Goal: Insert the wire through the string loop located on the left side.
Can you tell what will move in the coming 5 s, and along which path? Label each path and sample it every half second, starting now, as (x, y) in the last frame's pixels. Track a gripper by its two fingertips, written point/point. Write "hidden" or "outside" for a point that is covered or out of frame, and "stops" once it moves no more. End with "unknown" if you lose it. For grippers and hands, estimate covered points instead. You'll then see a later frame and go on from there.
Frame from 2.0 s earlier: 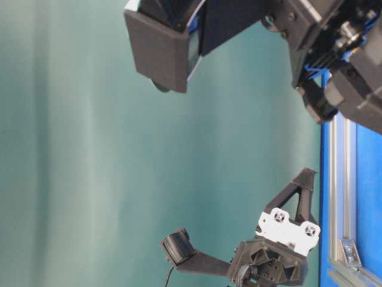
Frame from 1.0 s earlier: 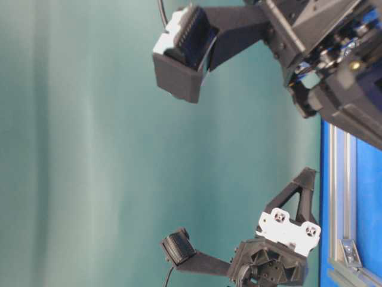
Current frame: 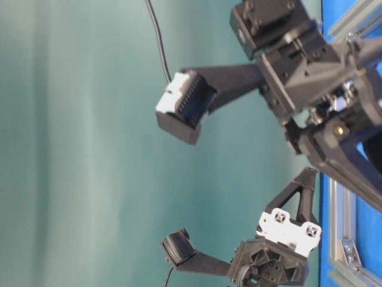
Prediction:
left gripper: (317, 171)/(309, 167) (317, 171)/(309, 167) (317, 171)/(309, 167) (317, 171)/(309, 167) (317, 171)/(309, 167) (317, 171)/(309, 167) (317, 171)/(309, 167) (317, 171)/(309, 167) (317, 171)/(309, 168) (320, 190)/(313, 187) (330, 254)/(324, 251)

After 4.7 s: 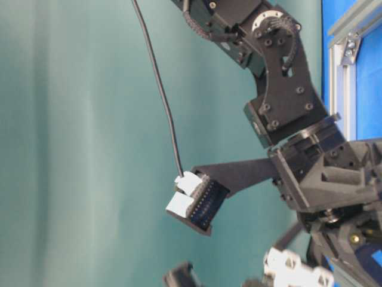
left gripper: (324, 211)/(316, 207) (334, 285)/(329, 283) outside outside outside outside outside outside outside outside outside

